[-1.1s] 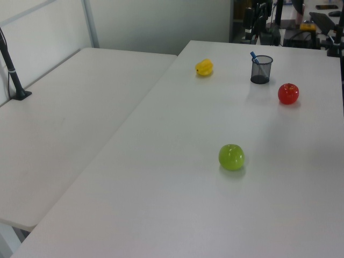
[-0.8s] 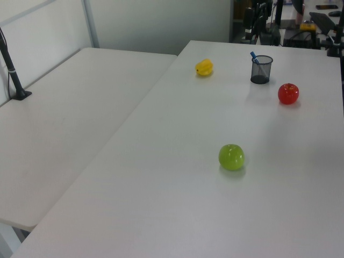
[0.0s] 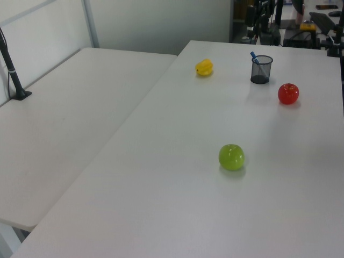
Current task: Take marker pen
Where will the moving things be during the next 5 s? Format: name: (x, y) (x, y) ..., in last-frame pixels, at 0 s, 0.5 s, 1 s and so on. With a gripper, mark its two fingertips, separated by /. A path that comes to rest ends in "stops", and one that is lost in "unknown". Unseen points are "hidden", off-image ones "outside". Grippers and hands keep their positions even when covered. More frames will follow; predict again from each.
blue and white marker pen: (260, 66) (260, 66) (260, 66) (260, 66) (260, 66) (260, 66) (259, 67) (258, 64) (257, 51) (249, 42) (241, 48)
gripper: (263, 30)/(250, 37) (262, 26)/(248, 33) (260, 22)/(248, 30) (266, 31)/(255, 39) (263, 45)/(254, 51) (256, 53)/(248, 59) (252, 56)/(249, 58) (250, 54)/(248, 55) (249, 40)/(247, 41) (242, 26)/(240, 27) (232, 34)/(231, 35)

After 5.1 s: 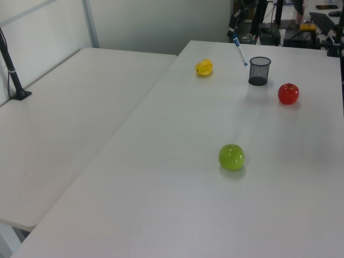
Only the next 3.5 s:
blue and white marker pen: (240, 50) (234, 61) (238, 92) (241, 114) (247, 127) (247, 132) stops
gripper: (231, 36)/(229, 37) (224, 47)/(222, 48) (225, 79)/(223, 80) (226, 103)/(224, 105) (229, 121)/(228, 123) (231, 121)/(227, 131) (230, 90)/(221, 102) (253, 42)/(242, 49)

